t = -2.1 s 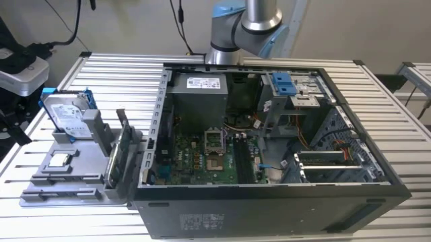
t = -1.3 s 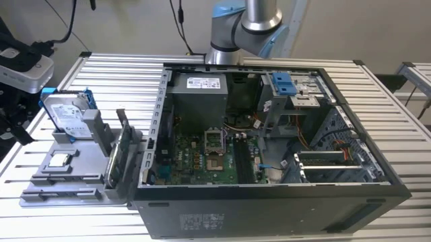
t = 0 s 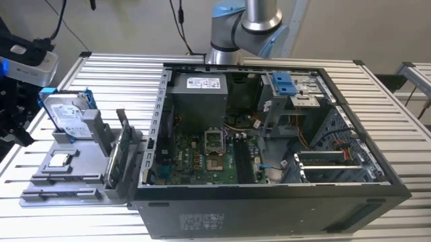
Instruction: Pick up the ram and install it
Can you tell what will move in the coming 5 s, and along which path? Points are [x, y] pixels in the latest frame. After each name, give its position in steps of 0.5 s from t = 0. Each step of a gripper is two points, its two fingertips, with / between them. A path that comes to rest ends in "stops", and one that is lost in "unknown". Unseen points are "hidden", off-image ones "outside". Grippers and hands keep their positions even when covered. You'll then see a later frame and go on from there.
gripper: [28, 144]/[28, 144] [29, 145]/[28, 145] [29, 146]/[29, 146] [30, 147]/[30, 147] [31, 148]/[30, 148] [32, 148]/[32, 149] [32, 148]/[32, 149] [35, 145]/[29, 152] [38, 140]/[25, 157] stops

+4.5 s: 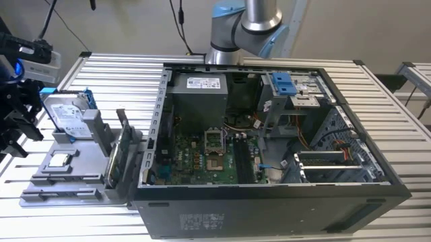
gripper: [38, 140]/[25, 157] [40, 142]/[27, 159] [42, 145]/[30, 161] [44, 148]/[32, 164] [45, 151]/[33, 167] [47, 153]/[35, 169] [48, 155]/[37, 171] [50, 157]/[39, 173] [51, 159]/[41, 175] [53, 161]/[42, 177] [54, 163]/[44, 179]

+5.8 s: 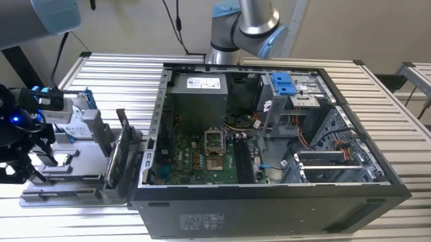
gripper: [53, 166]/[43, 182] [52, 168]/[42, 184] [52, 170]/[43, 185] [55, 171]/[45, 186] [56, 173]/[47, 189] [57, 178]/[48, 193] [58, 180]/[50, 195] [59, 182]/[52, 197] [61, 184]/[54, 199] [62, 185]/[55, 200] [63, 186]/[57, 201]

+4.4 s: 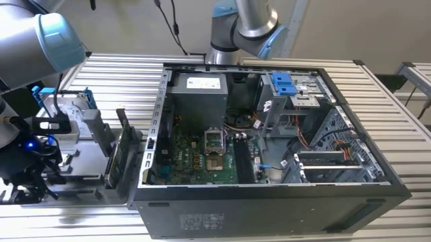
gripper: [62, 185]/[55, 200] [63, 186]/[56, 201] [64, 187]/[57, 202] [64, 188]/[58, 203] [64, 188]/[58, 203] [64, 187]/[58, 202] [64, 187]/[58, 202] [63, 191]/[59, 199] stops

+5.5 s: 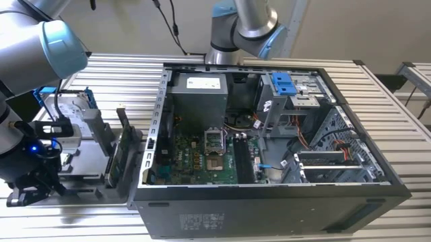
RAM stick: [59, 193] [59, 192] [58, 192] [58, 191] [57, 190] [56, 189] [55, 189] [55, 188] stops
gripper: [61, 194]/[60, 195] [61, 194]/[60, 195] [60, 193]/[60, 195] [60, 192]/[59, 194] [59, 191]/[58, 193] [58, 190]/[57, 192] [57, 189]/[56, 191] [56, 188]/[55, 190] stops

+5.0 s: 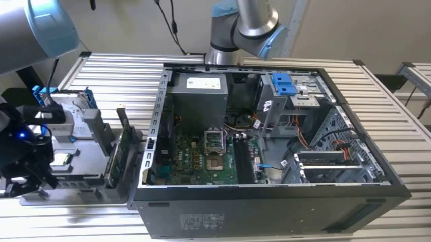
RAM stick: [53, 186] [52, 185] [51, 184] [50, 183] [49, 182] [49, 181] [48, 180] [47, 180] [46, 178] stops
gripper: [54, 186]/[53, 188] [53, 185]/[52, 187] [52, 185]/[52, 187] [52, 184]/[51, 186] [51, 183]/[50, 185] [50, 182]/[49, 184] [49, 181]/[48, 183] [48, 180]/[47, 182] [48, 180]/[47, 182] stops

